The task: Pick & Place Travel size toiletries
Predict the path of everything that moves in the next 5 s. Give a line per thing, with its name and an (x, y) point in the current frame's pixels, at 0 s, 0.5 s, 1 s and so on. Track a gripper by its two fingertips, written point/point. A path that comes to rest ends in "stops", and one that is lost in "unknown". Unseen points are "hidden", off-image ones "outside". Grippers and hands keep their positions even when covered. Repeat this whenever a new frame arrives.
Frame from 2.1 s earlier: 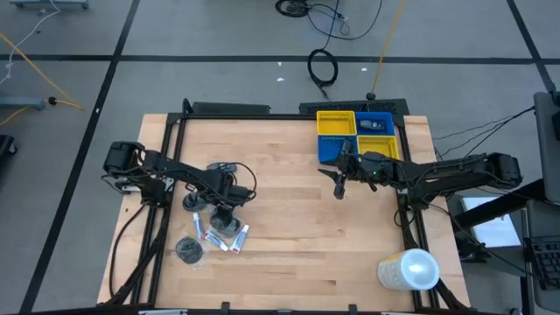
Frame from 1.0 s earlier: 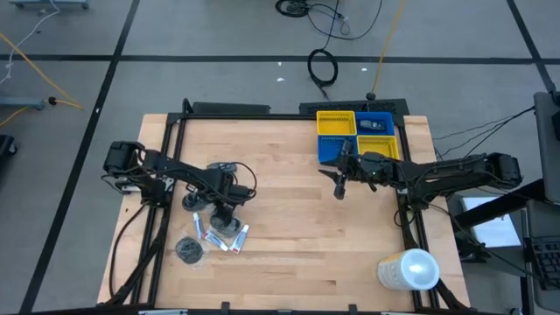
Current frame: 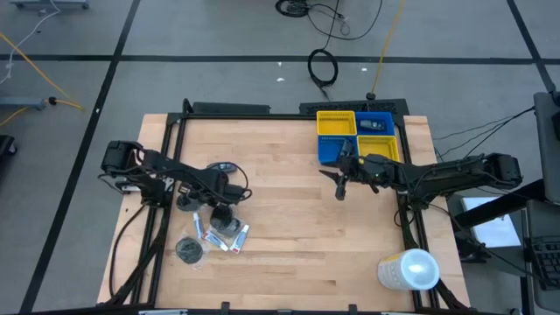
dark round pad in clear wrapper: (189, 201) (202, 198) (214, 195) (254, 192) (289, 191) (300, 195) (304, 196) (304, 193) (306, 185) (320, 172) (335, 161)
robot's left gripper: (196, 198)/(204, 202) (198, 200)/(199, 200) (220, 194)/(220, 194) (268, 186)/(268, 186) (294, 199)/(294, 199) (297, 201)/(297, 201) (300, 200)/(300, 200) (300, 196)/(300, 196) (300, 181)/(300, 184) (297, 170)/(297, 176) (297, 174)/(296, 181)
robot's right gripper: (319, 169)/(321, 163) (319, 169)/(320, 163) (319, 169)/(320, 163) (319, 169)/(320, 163) (316, 178)/(316, 172) (316, 187)/(316, 180) (314, 190)/(315, 177) (310, 190)/(309, 184) (309, 189)/(309, 188) (322, 175)/(322, 175) (348, 160)/(348, 160)

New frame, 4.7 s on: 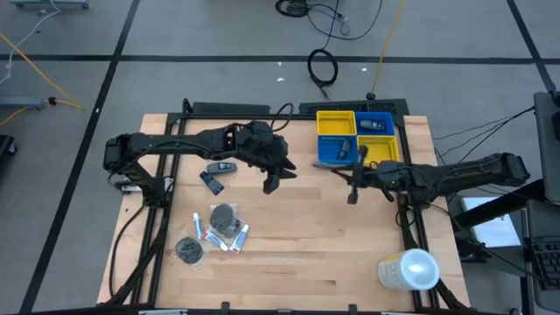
dark round pad in clear wrapper: (326, 166) (340, 157) (354, 148) (364, 144) (368, 146) (373, 148) (375, 150) (375, 152) hidden hidden (375, 153)
robot's left gripper: (297, 170)/(296, 176) (297, 175)/(297, 182) (297, 173)/(297, 180) (297, 172)/(297, 179) (297, 172)/(296, 180) (297, 172)/(296, 180) (296, 172)/(296, 180) (296, 172)/(296, 180) (280, 169)/(282, 175) (244, 178)/(246, 184) (231, 198)/(234, 204)
robot's right gripper: (332, 169)/(332, 168) (355, 156)/(355, 156) (365, 146)/(365, 146) (372, 140)/(372, 140) (389, 148)/(389, 148) (380, 148)/(381, 148) (379, 146)/(380, 142) (381, 142)/(385, 132) (364, 145)/(370, 135) (338, 161)/(342, 150) (331, 174)/(334, 162)

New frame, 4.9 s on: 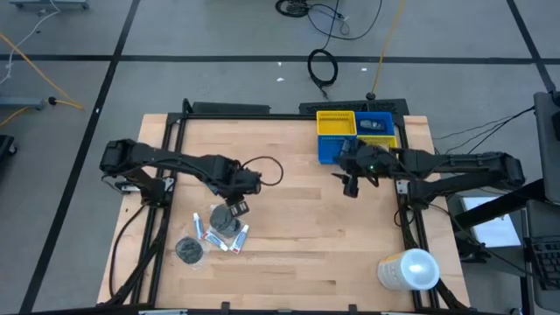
dark round pad in clear wrapper: (222, 217) (222, 217) (222, 217) (222, 217) (221, 219) (218, 221) (229, 216) hidden (302, 198) (305, 197) (307, 196)
robot's left gripper: (231, 192)/(234, 199) (229, 209)/(235, 214) (232, 213)/(238, 217) (229, 213)/(239, 220) (221, 214)/(233, 220) (223, 218)/(226, 219) (233, 212)/(233, 213) (270, 203)/(271, 203) (296, 199)/(296, 199) (306, 196)/(306, 196) (307, 194)/(307, 195)
robot's right gripper: (332, 173)/(334, 161) (325, 176)/(327, 163) (323, 179)/(325, 166) (323, 182)/(324, 169) (323, 182)/(324, 169) (323, 181)/(324, 169) (323, 181)/(324, 169) (322, 181)/(323, 169) (316, 198)/(313, 184) (314, 204)/(311, 190) (314, 203)/(311, 191)

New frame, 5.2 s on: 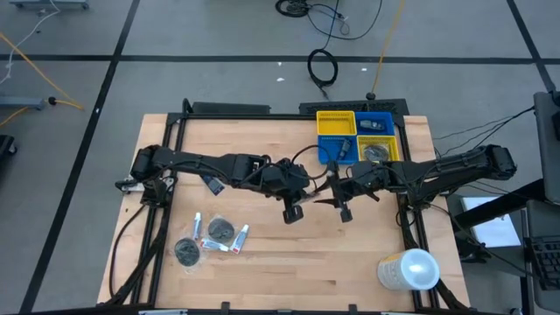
dark round pad in clear wrapper: (307, 196) (308, 197) (318, 188) (339, 172) (360, 155) (373, 147) (374, 150) (374, 151) (374, 151) (375, 152) hidden
robot's left gripper: (307, 194)/(307, 195) (306, 192)/(307, 194) (304, 184)/(307, 193) (303, 182)/(307, 196) (303, 183)/(306, 196) (303, 183)/(306, 196) (303, 183)/(306, 196) (303, 183)/(305, 196) (303, 183)/(305, 196) (302, 183)/(305, 196) (279, 187)/(284, 199)
robot's right gripper: (313, 201)/(312, 194) (313, 198)/(313, 196) (321, 187)/(321, 186) (354, 157)/(355, 156) (377, 147)/(378, 146) (385, 145)/(386, 144) (387, 141)/(388, 140) (385, 142)/(387, 137) (378, 144)/(382, 136) (367, 135)/(373, 126) (347, 147)/(352, 137)

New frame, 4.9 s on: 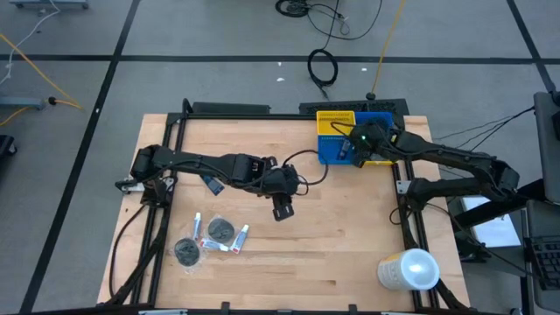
small toothpaste tube: (239, 239) (239, 239) (239, 239) (238, 238) (236, 237) (239, 233) (258, 219) (279, 208) (305, 200) (321, 195) (321, 192)
robot's left gripper: (287, 185)/(291, 198) (249, 197)/(256, 208) (243, 217)/(251, 226) (240, 223)/(248, 231) (239, 224)/(248, 231) (244, 226)/(245, 228) (261, 221)/(262, 223) (297, 183)/(299, 186) (324, 192)/(324, 195) (328, 193)/(327, 196) (329, 192)/(328, 195)
robot's right gripper: (353, 143)/(359, 133) (330, 163)/(334, 152) (326, 175)/(328, 164) (326, 177)/(328, 165) (326, 177)/(328, 165) (326, 177)/(328, 165) (326, 177)/(328, 165) (324, 176)/(326, 164) (317, 181)/(318, 169) (317, 197)/(313, 185) (317, 195)/(313, 183)

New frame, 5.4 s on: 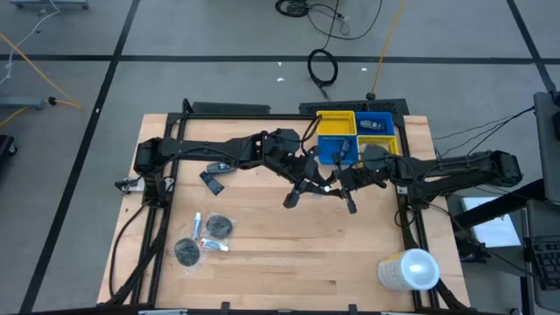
small toothpaste tube: (322, 192) (322, 191) (321, 183) (324, 148) (333, 123) (335, 113) (337, 114) (337, 120) (337, 125) hidden hidden
robot's left gripper: (330, 191)/(328, 194) (330, 191)/(328, 195) (317, 166)/(314, 180) (287, 175)/(288, 189) (278, 176)/(281, 190) (266, 172)/(270, 185) (250, 171)/(255, 184) (248, 175)/(253, 188) (240, 183)/(247, 195) (214, 201)/(225, 209) (193, 209)/(204, 214)
robot's right gripper: (316, 192)/(315, 188) (316, 191)/(316, 191) (317, 185)/(317, 185) (325, 148)/(325, 148) (337, 128)/(337, 128) (344, 120)/(344, 120) (347, 120)/(347, 119) (346, 120)/(348, 118) (337, 127)/(341, 121) (324, 130)/(328, 122) (319, 141)/(322, 132)

